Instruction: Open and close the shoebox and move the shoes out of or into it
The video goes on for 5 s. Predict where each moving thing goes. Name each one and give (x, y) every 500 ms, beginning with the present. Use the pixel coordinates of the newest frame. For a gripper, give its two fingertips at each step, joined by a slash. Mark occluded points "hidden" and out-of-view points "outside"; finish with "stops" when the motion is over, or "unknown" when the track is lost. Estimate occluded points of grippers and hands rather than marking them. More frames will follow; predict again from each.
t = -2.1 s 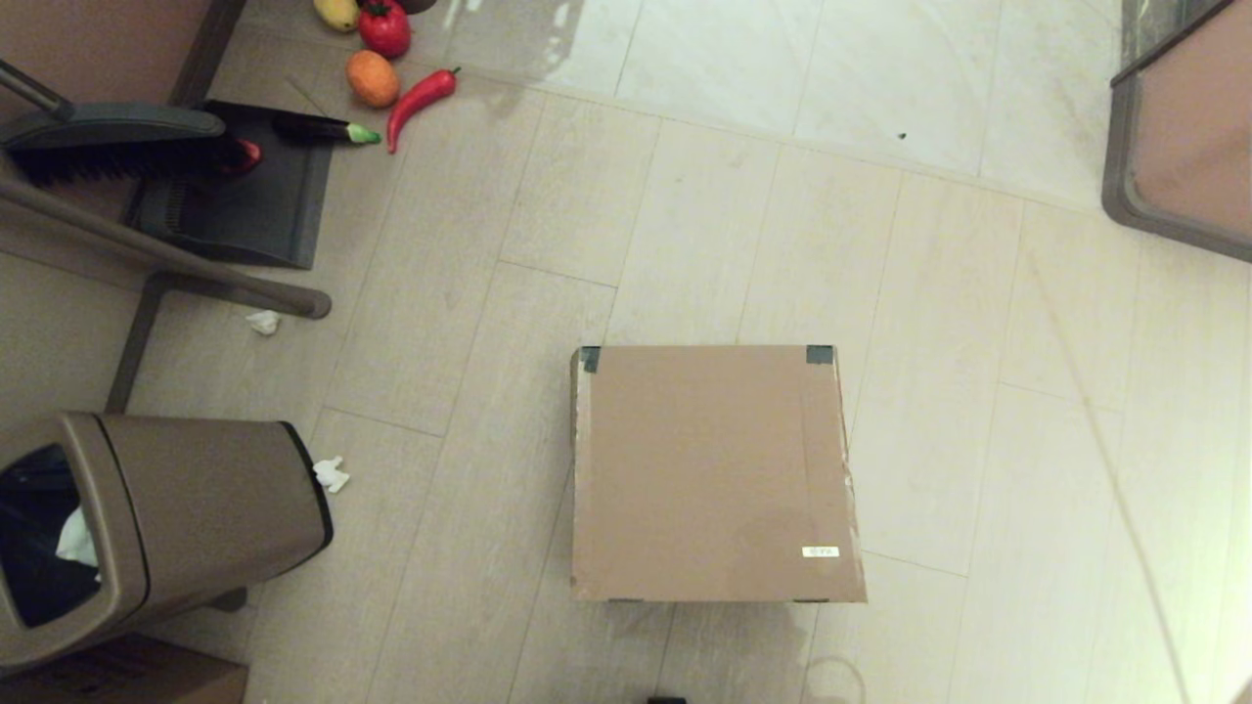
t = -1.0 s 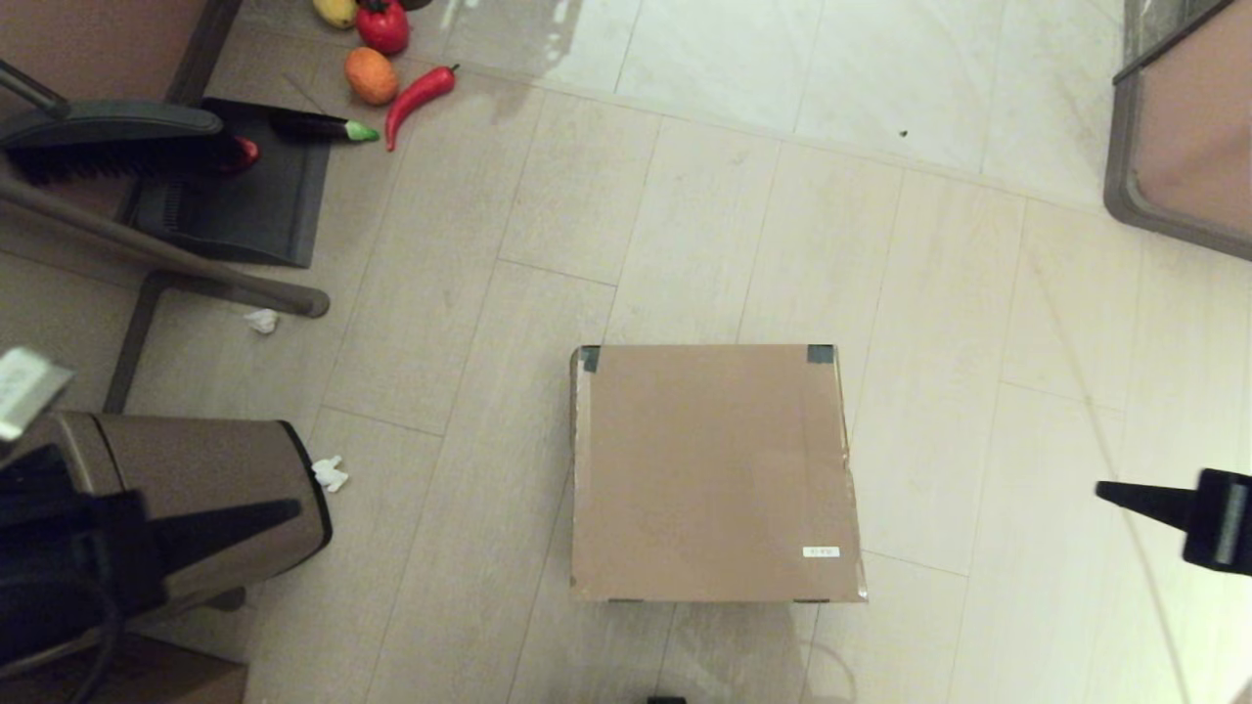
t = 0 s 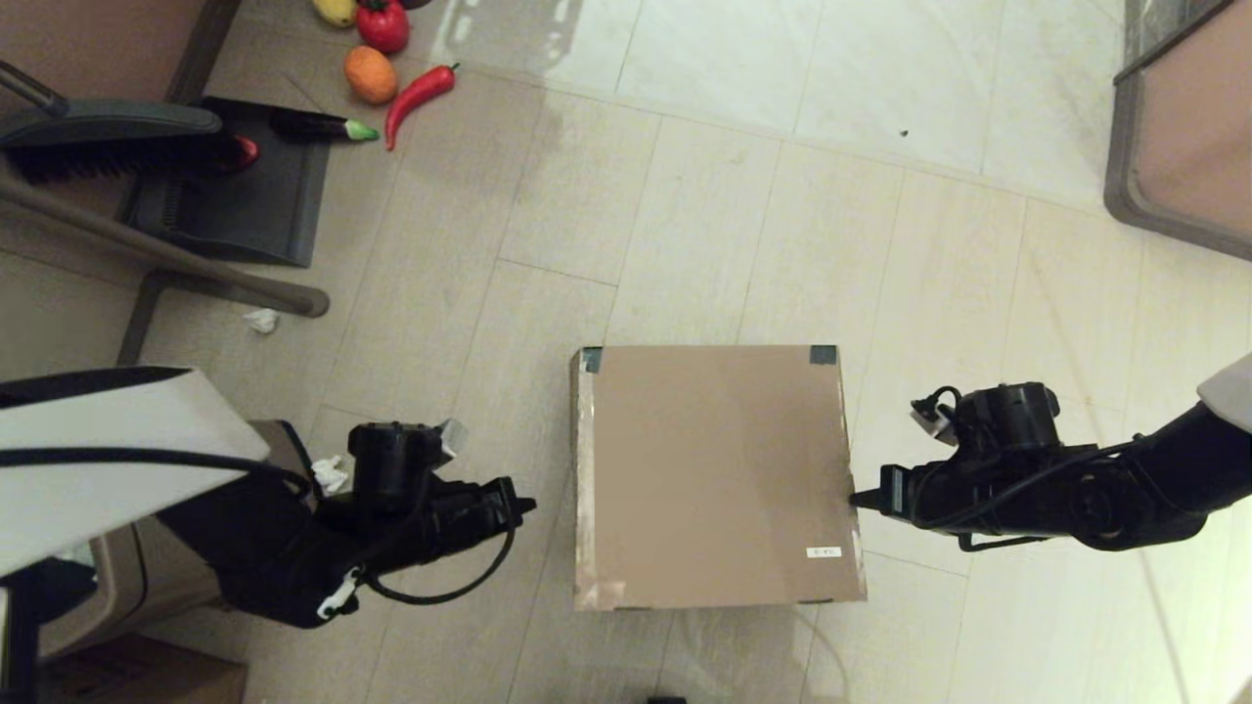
brown cardboard shoebox: (716, 475) (732, 473) (733, 474) (739, 477) (745, 484) (749, 503) (751, 521) (752, 527) (758, 522) (763, 514) (763, 499)
robot's left gripper: (523, 518)/(525, 518) (549, 535)/(551, 535) (574, 519)/(576, 518) (591, 517)/(592, 517) (602, 522)/(604, 522) (582, 533)/(584, 532) (573, 540)/(575, 539) (578, 540)/(581, 539) (570, 519)/(572, 518) (557, 476)/(559, 475) (560, 435)/(562, 434)
robot's right gripper: (861, 498)/(863, 499) (902, 506)/(904, 507) (908, 527)/(910, 528) (871, 537)/(873, 538) (858, 543)/(859, 544) (877, 562)/(879, 564) (885, 572)/(887, 573) (879, 560)/(881, 561) (895, 561)/(896, 563) (931, 553)/(933, 555) (933, 514)/(934, 517)

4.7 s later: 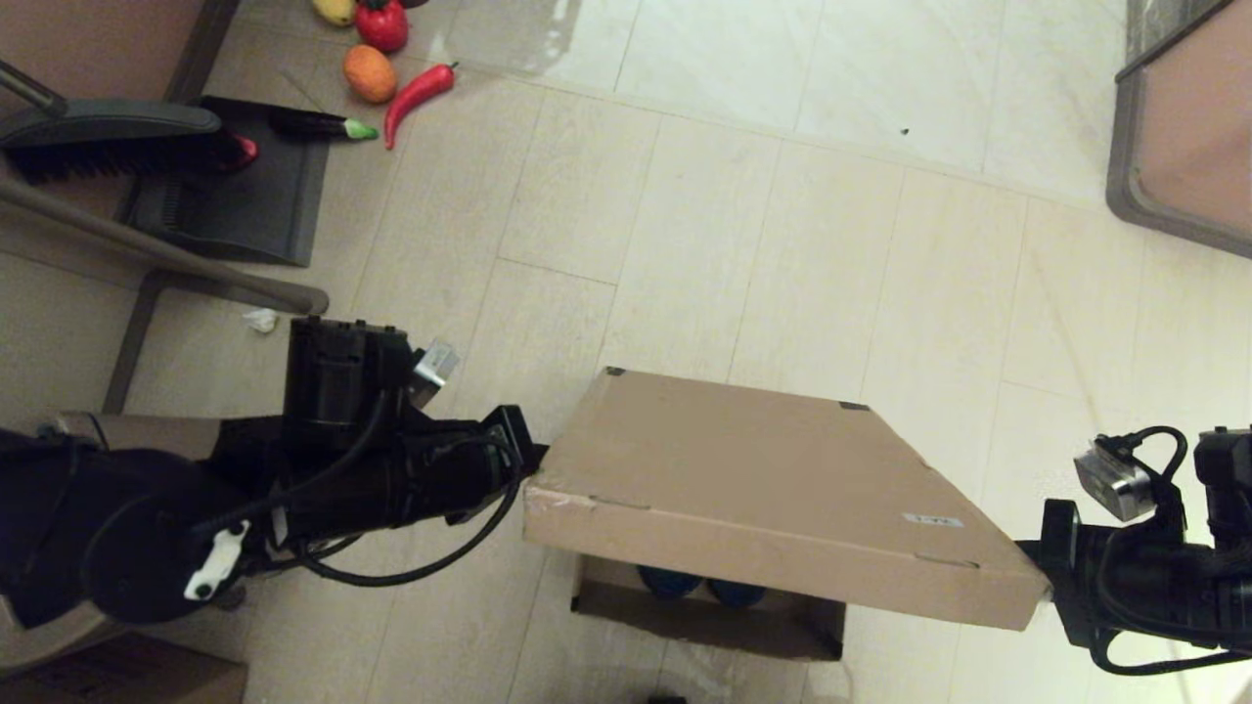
brown cardboard shoebox: (763, 510) (763, 494) (764, 477) (766, 460) (758, 437) (741, 409) (725, 381) (718, 370) stops
blue slipper: (667, 493) (669, 482) (671, 473) (672, 464) (671, 458) (668, 455) stops
blue slipper: (743, 501) (745, 490) (747, 477) (748, 465) (747, 458) (744, 454) stops
robot's left gripper: (556, 465)/(558, 463) (563, 425)/(566, 424) (560, 411)/(562, 409) (544, 401)/(546, 399) (530, 403)/(532, 402) (531, 421)/(533, 420) (536, 423)/(538, 421) (490, 451)/(493, 450) (425, 467)/(428, 467) (384, 470)/(388, 469) (374, 478)/(377, 478)
robot's right gripper: (935, 542)/(937, 544) (932, 507)/(932, 510) (936, 485)/(937, 488) (950, 462)/(950, 466) (934, 369)/(933, 372) (908, 216)/(907, 220) (861, 251)/(861, 254) (751, 471)/(754, 471) (739, 546)/(742, 545) (724, 550)/(727, 549) (696, 516)/(699, 516)

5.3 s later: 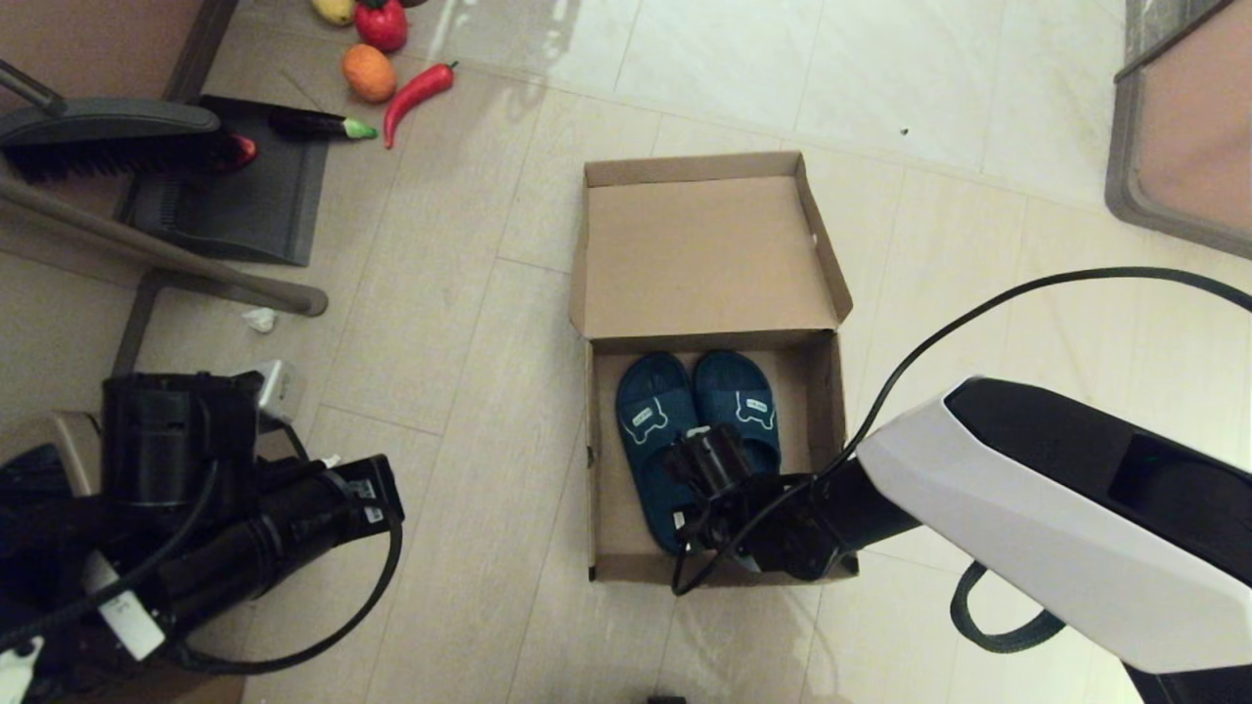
blue slipper: (663, 452) (663, 452) (663, 452) (663, 452) (665, 452) (671, 452) (677, 452) (686, 452) (702, 452) (740, 392) (902, 354)
blue slipper: (739, 450) (739, 450) (739, 450) (739, 450) (739, 449) (745, 448) (751, 447) (763, 445) (786, 444) (839, 391) (1017, 366)
robot's left gripper: (376, 481)/(379, 480) (382, 480)/(386, 479) (379, 488)/(383, 488) (384, 494)/(388, 493) (390, 495)/(393, 495) (391, 496)/(394, 495) (390, 495)/(393, 495) (387, 491)/(391, 490) (388, 482)/(391, 481) (387, 484)/(391, 484) (403, 497)/(406, 496)
robot's right gripper: (700, 509)/(705, 508) (685, 485)/(732, 479) (670, 457)/(730, 449) (671, 449)/(737, 443) (672, 443)/(740, 437) (688, 438)/(721, 436) (701, 436)/(723, 434) (717, 436)/(727, 435) (736, 430)/(747, 428) (777, 374)/(790, 373) (952, 341)/(967, 342)

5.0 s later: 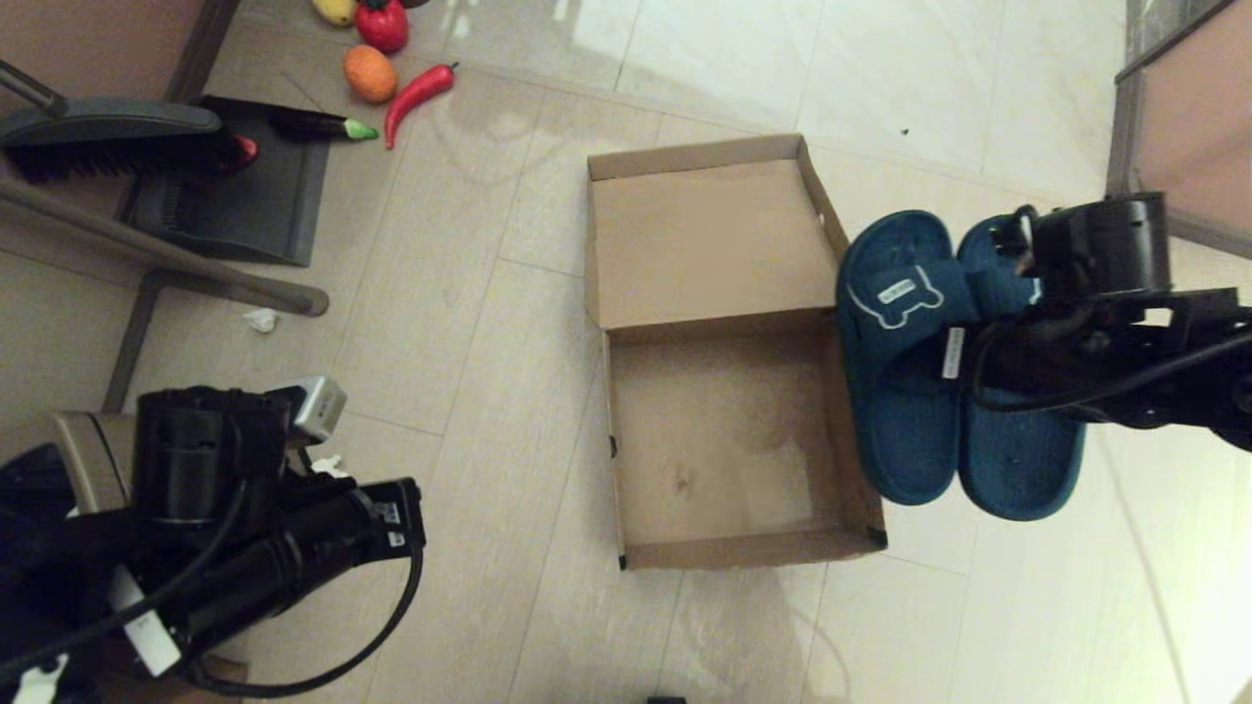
brown cardboard shoebox: (732, 354) (732, 354) (732, 354) (676, 350) (637, 348) stops
blue slipper: (902, 354) (911, 383) (919, 413) (849, 434) (825, 448) (864, 455) (879, 454) (874, 447) stops
blue slipper: (1017, 366) (1013, 396) (1009, 426) (929, 444) (908, 457) (952, 467) (968, 469) (960, 464) stops
robot's left gripper: (403, 497)/(406, 496) (411, 510)/(414, 510) (409, 511)/(412, 511) (415, 508)/(418, 508) (412, 514)/(416, 514) (416, 517)/(419, 517) (427, 501)/(430, 501) (438, 496)/(441, 495) (460, 504)/(464, 504) (455, 525)/(458, 524) (450, 514)/(453, 514)
robot's right gripper: (952, 341)/(967, 342) (1047, 376)/(1062, 380) (958, 404)/(970, 406) (883, 431)/(893, 432) (874, 437)/(885, 438) (928, 451)/(940, 452) (907, 436)/(944, 441) (899, 431)/(967, 441) (930, 417)/(1018, 431) (940, 424)/(1033, 447) (915, 430)/(1000, 456)

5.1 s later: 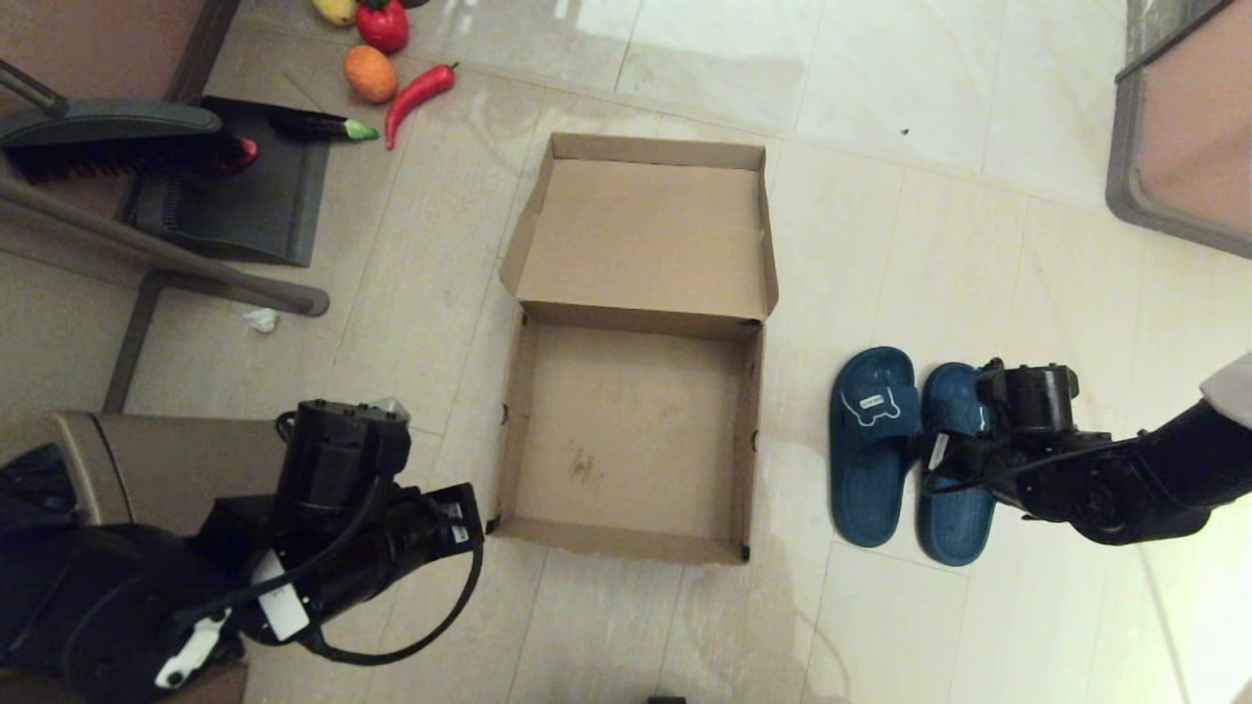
blue slipper: (873, 446) (873, 446) (872, 444) (873, 440) (880, 438) (884, 434) (882, 421) (871, 410) (727, 425) (590, 441) (558, 445)
blue slipper: (957, 463) (957, 463) (951, 461) (946, 454) (951, 453) (959, 449) (965, 435) (961, 423) (821, 429) (687, 435) (648, 444)
robot's left gripper: (449, 513)/(452, 513) (449, 512)/(452, 511) (441, 520)/(445, 520) (435, 534)/(439, 533) (434, 532)/(437, 531) (431, 536)/(434, 536) (431, 535)/(434, 535) (426, 549)/(429, 548) (420, 560)/(423, 560) (366, 529)/(370, 528) (337, 518)/(341, 516)
robot's right gripper: (911, 435)/(996, 460) (898, 446)/(975, 469) (884, 436)/(952, 451) (889, 421)/(935, 430) (902, 431)/(939, 438) (924, 443)/(932, 445) (932, 434)/(940, 435) (919, 399)/(929, 400) (791, 432)/(802, 430) (633, 427)/(643, 426) (596, 444)/(605, 443)

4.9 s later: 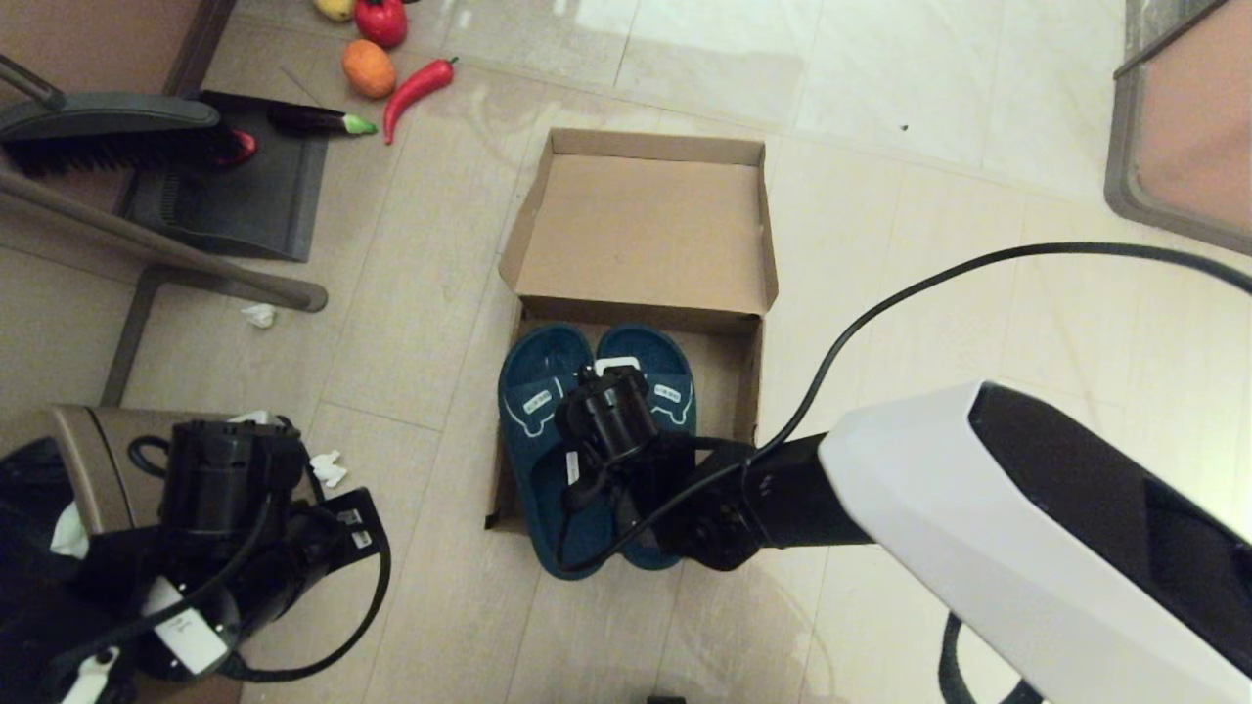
brown cardboard shoebox: (636, 344) (634, 335) (638, 317) stops
blue slipper: (556, 450) (567, 432) (589, 407) (588, 400) (587, 394) (589, 389) (602, 391) stops
blue slipper: (646, 446) (655, 439) (671, 420) (670, 412) (670, 404) (671, 397) stops
robot's left gripper: (337, 521)/(341, 520) (336, 521)/(339, 520) (335, 523)/(339, 522) (333, 527)/(336, 526) (330, 530)/(333, 529) (327, 540)/(331, 538) (326, 545)/(330, 544) (326, 545)/(330, 544) (366, 503)/(370, 502) (398, 449)/(400, 448) (416, 395)/(418, 395)
robot's right gripper: (597, 440)/(606, 439) (608, 423)/(617, 422) (625, 400)/(634, 401) (628, 384)/(638, 384) (627, 382)/(636, 382) (629, 385)/(638, 386) (641, 385)/(650, 386) (622, 388)/(665, 391) (649, 357)/(712, 363) (724, 336)/(726, 336) (814, 330)/(817, 331)

